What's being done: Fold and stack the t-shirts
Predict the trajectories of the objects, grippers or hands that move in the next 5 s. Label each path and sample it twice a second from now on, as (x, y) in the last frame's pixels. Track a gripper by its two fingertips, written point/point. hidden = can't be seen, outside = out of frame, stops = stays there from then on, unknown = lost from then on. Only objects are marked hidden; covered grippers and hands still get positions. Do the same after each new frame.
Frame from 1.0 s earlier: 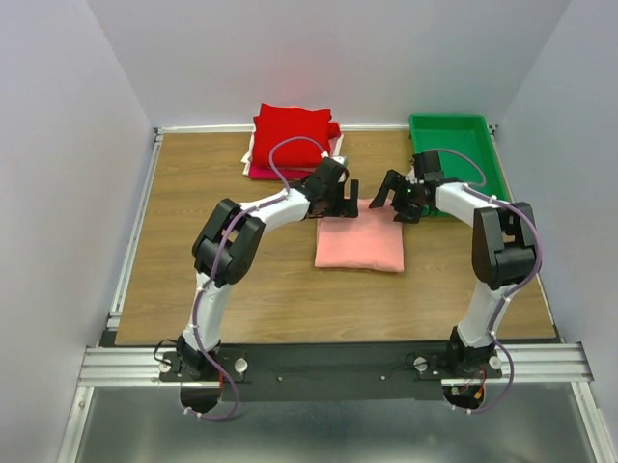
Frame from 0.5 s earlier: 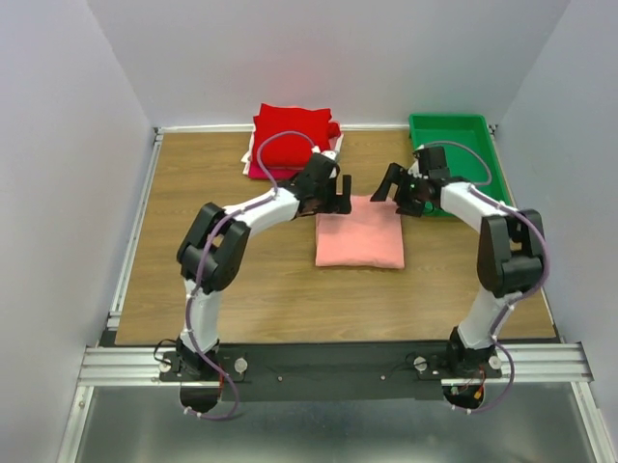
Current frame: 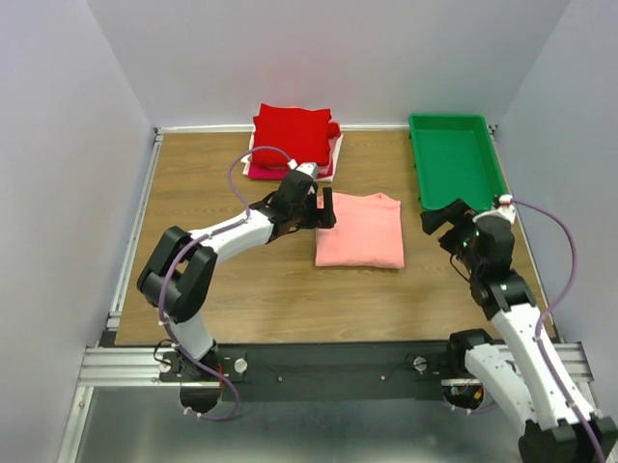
folded pink t-shirt: (359, 230) (359, 230) (359, 230) (360, 225) (361, 201) (353, 151) (324, 115) (302, 119) (294, 126) (293, 132) (293, 132)
robot's left gripper: (307, 219)/(335, 219) (314, 227)/(331, 227) (326, 227)/(326, 227) (327, 227)/(327, 227) (336, 201)/(336, 201) (336, 140)/(336, 140) (296, 98)/(296, 98) (278, 100)/(278, 100) (257, 112)/(262, 113) (240, 112)/(269, 114) (230, 148)/(261, 140)
robot's right gripper: (424, 213)/(447, 230) (406, 232)/(431, 248) (391, 237)/(410, 247) (385, 239)/(388, 240) (386, 205)/(386, 205) (384, 149)/(384, 149) (340, 114)/(340, 114) (321, 124)/(321, 124) (319, 133)/(320, 134) (318, 136)/(339, 142) (367, 159)/(393, 166)

